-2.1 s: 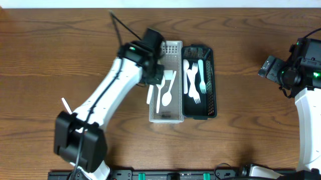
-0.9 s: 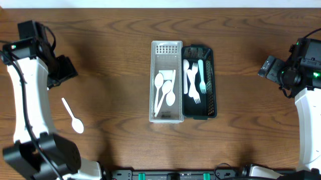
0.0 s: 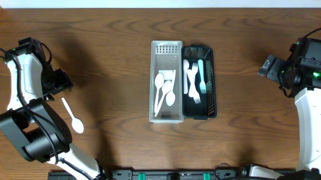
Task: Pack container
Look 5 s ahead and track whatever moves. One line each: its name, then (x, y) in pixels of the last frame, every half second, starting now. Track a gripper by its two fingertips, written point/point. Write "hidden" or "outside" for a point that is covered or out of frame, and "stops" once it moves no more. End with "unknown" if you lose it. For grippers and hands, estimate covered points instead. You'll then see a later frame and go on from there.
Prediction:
white plastic spoon: (73, 117) (73, 117) (74, 117) (78, 116) (95, 104) (124, 87) (151, 90) (160, 96) (164, 101) stops
robot's left gripper: (54, 98)/(69, 90) (57, 105)/(70, 98) (63, 110)/(74, 105) (69, 108)/(70, 108) (84, 96)/(84, 95) (133, 72)/(134, 72) (152, 75)/(153, 75) (164, 83)/(164, 84) (159, 71)/(182, 80) (114, 63)/(141, 70) (84, 73)/(111, 74)
robot's right gripper: (265, 65)/(289, 78) (264, 69)/(288, 81) (263, 70)/(288, 82) (263, 70)/(288, 82) (263, 70)/(287, 82) (262, 70)/(286, 83) (261, 73)/(285, 86) (261, 73)/(285, 86) (260, 74)/(285, 86) (253, 65)/(271, 73) (234, 74)/(250, 79)

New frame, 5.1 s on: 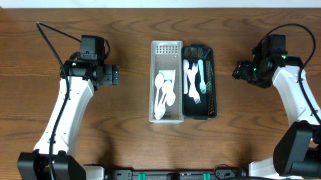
robot's left gripper: (85, 74)/(111, 75) (85, 75)/(111, 76) (85, 75)/(111, 76) (84, 75)/(111, 75) (60, 72)/(94, 69) (48, 102)/(85, 98) (68, 102)/(99, 98) (75, 112)/(103, 107) (79, 113)/(105, 108) stops

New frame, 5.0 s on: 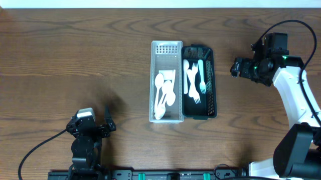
robot's right gripper: (231, 69)/(254, 75) (231, 69)/(254, 75) (233, 64)/(257, 69) (264, 53)/(300, 55) (253, 90)/(286, 91) (242, 107)/(270, 109) (239, 111)/(266, 113) stops

